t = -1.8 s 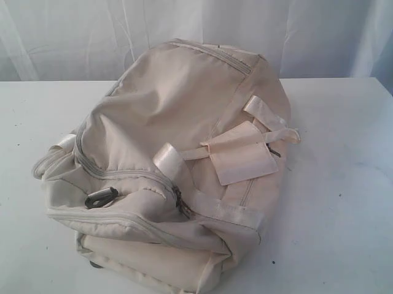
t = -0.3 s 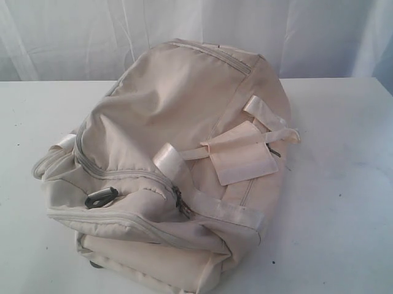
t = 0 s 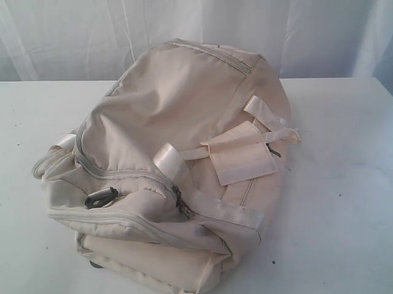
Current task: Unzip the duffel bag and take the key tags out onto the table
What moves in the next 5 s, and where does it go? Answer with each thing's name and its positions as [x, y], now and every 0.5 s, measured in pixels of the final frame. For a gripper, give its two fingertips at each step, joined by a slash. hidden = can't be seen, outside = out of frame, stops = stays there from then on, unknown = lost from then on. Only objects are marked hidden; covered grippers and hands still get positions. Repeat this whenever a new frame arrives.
robot's left gripper: outside outside outside [33, 121]/[35, 119] [42, 168]/[65, 157] [69, 225]/[86, 208] [75, 235]/[82, 206] [66, 227]/[70, 195] [78, 228]/[86, 194] [106, 210]/[116, 182] [104, 201]/[107, 195]
robot's right gripper: outside outside outside outside outside outside [340, 104]/[340, 104] [340, 99]/[340, 99] [311, 102]/[320, 100] [242, 72]/[278, 63] [215, 69]/[247, 59]

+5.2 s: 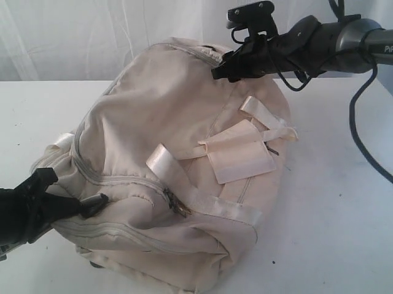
beige duffel bag: [170, 164] [168, 167] [171, 174] [162, 188] [173, 201] [170, 187] [163, 184] [162, 189] stops
robot's left gripper: [103, 202]/[106, 195] [95, 202]/[99, 196] [65, 167]/[69, 163] [22, 128]/[29, 124] [31, 104]/[38, 102] [54, 81]/[61, 81] [63, 87]/[71, 87] [34, 58]/[72, 58] [29, 111]/[63, 104] [25, 151]/[61, 150] [16, 145]/[43, 138]
robot's right gripper: [217, 73]/[240, 65] [235, 77]/[239, 76] [278, 98]/[282, 96] [295, 117]/[299, 115] [339, 145]/[345, 144] [319, 144]/[324, 144] [304, 139]/[309, 139] [300, 68]/[336, 62] [266, 61]/[295, 39] [258, 76]/[285, 55] [258, 76]/[285, 55]

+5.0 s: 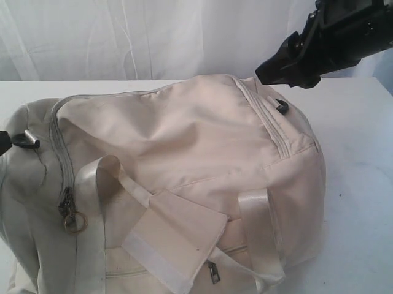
robot's left gripper: [14, 144]/[41, 137] [25, 189]/[51, 181] [20, 182]/[27, 180] [15, 142]/[23, 141] [24, 142]/[31, 142] [10, 138]/[18, 137] [11, 138]/[19, 138] [12, 139]/[20, 138] [13, 139]/[21, 139] [13, 139]/[20, 138] [20, 141]/[28, 141]
robot's right gripper: [258, 76]/[285, 55] [265, 80]/[294, 56] [238, 103]/[266, 92] [255, 119]/[258, 118] [292, 128]/[295, 127] [293, 83]/[330, 71] [154, 109]/[174, 77] [26, 226]/[45, 183] [43, 209]/[63, 185] [45, 174]/[46, 173] [37, 105]/[38, 105]

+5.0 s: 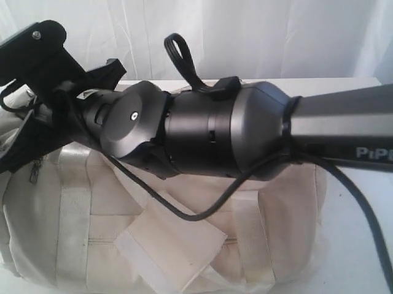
beige duffel bag: [158, 186] [159, 185] [160, 183] [158, 182] [152, 181] [146, 180] [141, 178] [139, 178] [137, 181] [137, 185] [143, 179]
robot's left gripper: [20, 141]/[28, 141] [26, 141]/[33, 141] [28, 148]/[35, 148] [12, 143]/[20, 143] outside/[2, 137] outside outside outside outside outside outside/[7, 110]
robot's right gripper: [37, 105]/[38, 105] [61, 76]/[62, 75] [93, 49]/[94, 49] [106, 46]/[106, 45] [112, 40]/[113, 39] [135, 39]/[136, 38] [168, 40]/[169, 39] [207, 52]/[208, 52] [245, 72]/[246, 72] [256, 90]/[257, 89] [262, 80]/[263, 80]

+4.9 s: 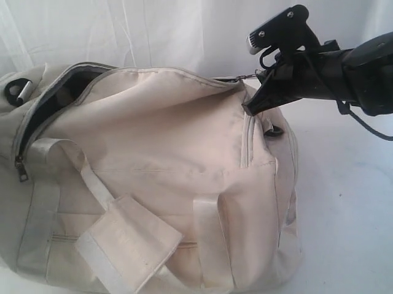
robot's left gripper: outside/[3, 115] outside/[39, 117] [76, 78]/[105, 109] [152, 56]/[176, 84] [179, 68]/[200, 91] [183, 72]/[186, 74] [180, 63]/[182, 65] [174, 51]/[176, 52] [178, 33]/[201, 64] [222, 40]/[241, 67] [232, 63]/[245, 84]
robot's right gripper: [262, 82]/[262, 81] [256, 68]/[257, 67] [254, 70]/[254, 69] [253, 70]/[254, 70] [253, 70]/[254, 70] [253, 71]/[253, 70] [261, 79]/[262, 79] [267, 80]/[268, 80] [264, 68]/[265, 68] [247, 73]/[247, 73] [247, 73]/[248, 72]

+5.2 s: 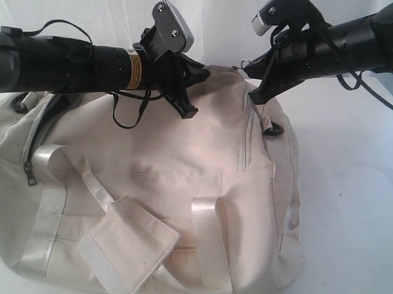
robot's left gripper: [232, 72]/[236, 78] [230, 67]/[233, 71] [226, 61]/[230, 64] [228, 55]/[231, 58] [223, 54]/[227, 57] [216, 55]/[220, 58] [215, 56]/[218, 59] [203, 66]/[206, 69] [203, 67]/[206, 70] [204, 67]/[208, 70] [209, 66]/[216, 73]
robot's right gripper: [247, 73]/[248, 72] [262, 60]/[263, 60] [262, 71]/[262, 70] [265, 74]/[266, 73] [258, 45]/[259, 44] [230, 30]/[231, 29] [200, 29]/[201, 29] [208, 32]/[209, 31] [240, 44]/[240, 43] [253, 49]/[254, 48] [255, 41]/[256, 41]

